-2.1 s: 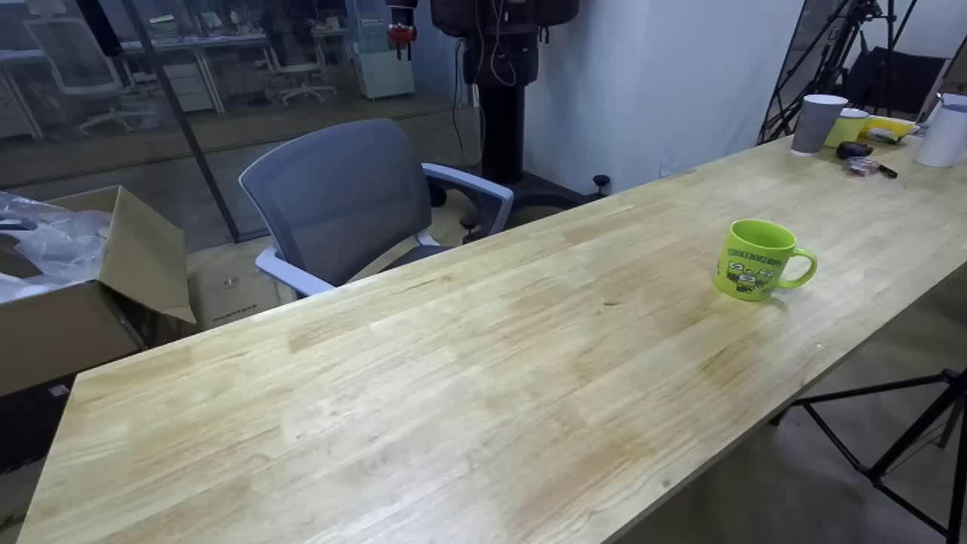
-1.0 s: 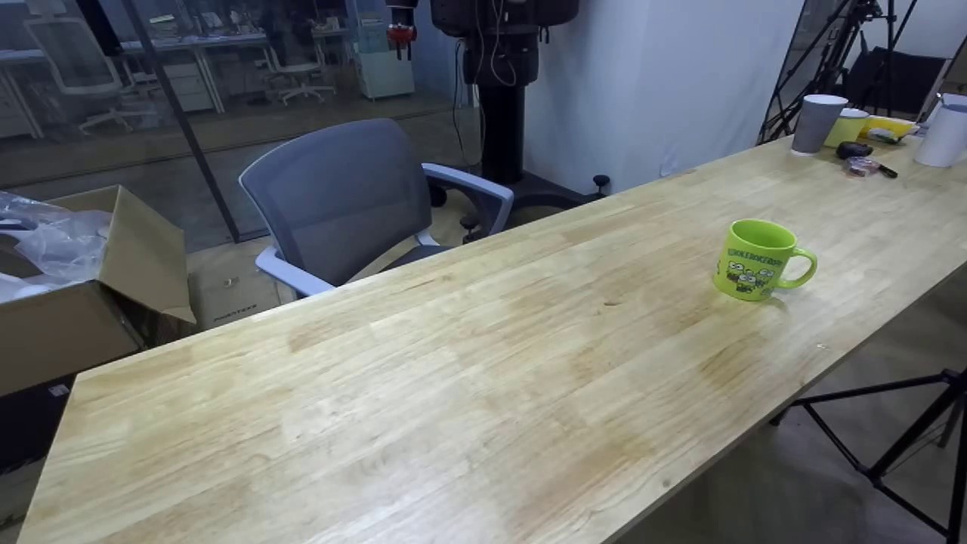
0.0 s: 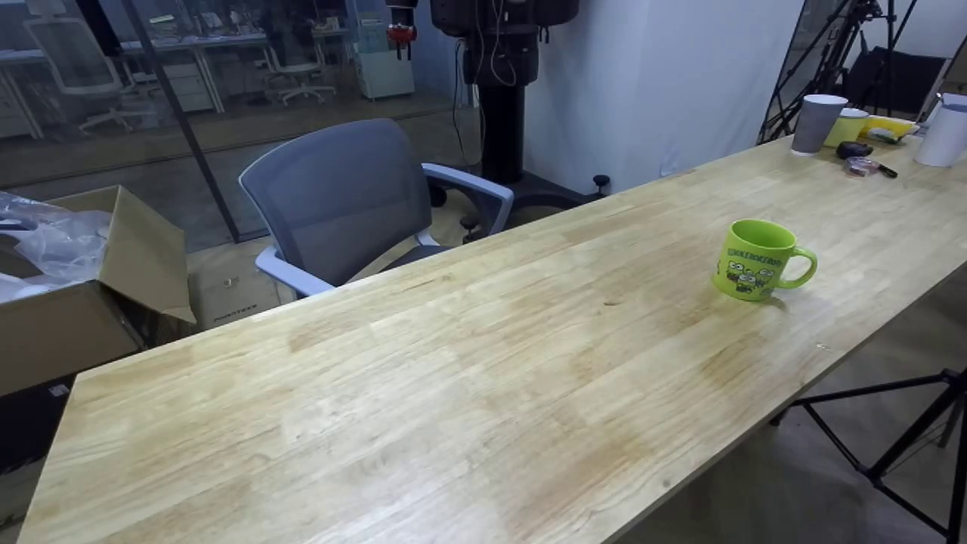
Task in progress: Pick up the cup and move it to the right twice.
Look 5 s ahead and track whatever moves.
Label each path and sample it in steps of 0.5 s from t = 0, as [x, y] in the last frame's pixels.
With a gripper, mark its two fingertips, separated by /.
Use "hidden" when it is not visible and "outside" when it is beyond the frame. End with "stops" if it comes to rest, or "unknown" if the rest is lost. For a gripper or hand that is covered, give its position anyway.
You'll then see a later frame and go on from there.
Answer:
gripper: outside outside [830, 10]/[757, 8] [862, 17]/[789, 21] [880, 18]/[805, 22] [880, 22]/[805, 27] [874, 80]/[803, 89] [872, 128]/[805, 141] [852, 157]/[791, 171] [832, 173]/[778, 183] [832, 196]/[782, 205]

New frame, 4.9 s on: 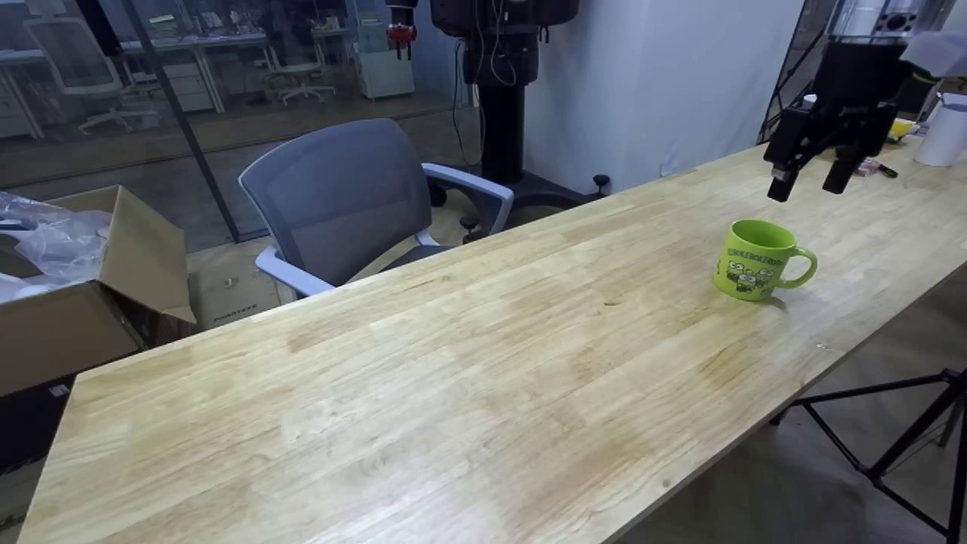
green printed mug: [760, 260] [760, 260] [760, 260] [760, 260] [760, 260] [758, 255] [755, 245] [752, 235] [736, 222] [708, 233] [688, 250]
gripper: [831, 190]/[780, 198] [835, 218]/[787, 230] [795, 212]/[751, 227] [763, 215]/[721, 231] [763, 238]/[721, 254] [761, 253]/[727, 266] [753, 266]/[742, 271] [734, 247]/[730, 249] [716, 221]/[711, 222] [685, 231]/[681, 233] [665, 250]/[661, 252]

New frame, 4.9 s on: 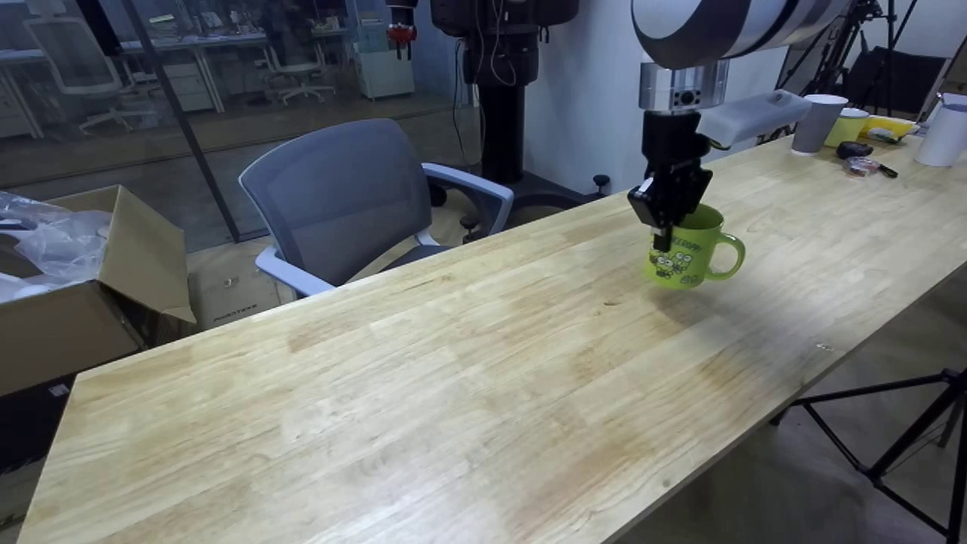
green printed mug: [689, 248] [683, 264] [691, 277] [693, 286] stops
gripper: [667, 248]/[663, 250] [662, 263]/[658, 265] [668, 276]/[664, 278] [672, 286]/[668, 288] [683, 285]/[670, 291] [703, 269]/[665, 286] [695, 230]/[646, 253] [695, 198]/[642, 221] [714, 224]/[660, 248] [732, 248]/[676, 273] [725, 262]/[673, 286]

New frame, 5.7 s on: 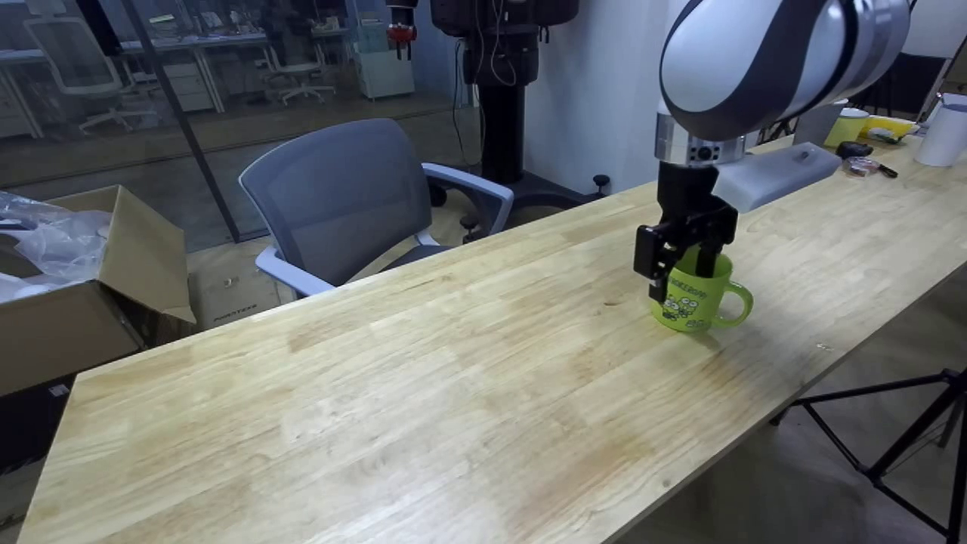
green printed mug: [697, 289] [701, 294] [709, 297] [701, 280] [680, 272] [638, 289] [598, 314] [596, 337] [599, 345] stops
gripper: [703, 276]/[659, 298] [692, 294]/[673, 304] [692, 300]/[687, 303] [683, 275]/[678, 277] [664, 271]/[659, 274] [618, 290]/[614, 293] [574, 319]/[570, 323] [573, 345]/[569, 349] [583, 349]/[576, 355] [609, 328]/[578, 354] [607, 290]/[559, 325]

